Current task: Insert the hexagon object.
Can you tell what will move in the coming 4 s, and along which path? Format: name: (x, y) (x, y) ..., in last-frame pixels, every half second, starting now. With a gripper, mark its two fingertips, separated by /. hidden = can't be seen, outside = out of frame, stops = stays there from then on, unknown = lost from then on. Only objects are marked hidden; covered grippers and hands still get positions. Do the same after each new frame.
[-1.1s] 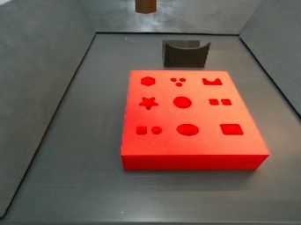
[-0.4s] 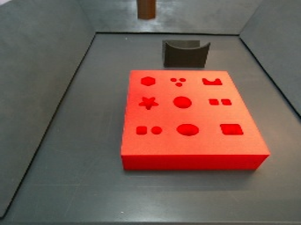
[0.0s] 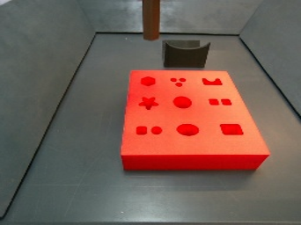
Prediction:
brown hexagonal peg: (151, 9) (153, 16) (156, 37) (152, 44) (148, 51) (146, 56) (146, 62) (144, 70) (141, 79)
red block with shaped holes: (186, 115) (186, 115) (186, 115) (186, 115) (186, 115) (186, 115) (185, 115) (183, 115) (179, 114)
gripper: outside (164, 9)/(143, 10) (165, 30)/(145, 32) (162, 37)/(142, 39) (157, 48)/(138, 49) (155, 52)/(136, 53) (156, 56)/(137, 56) (152, 65)/(134, 65) (149, 76)/(132, 75)

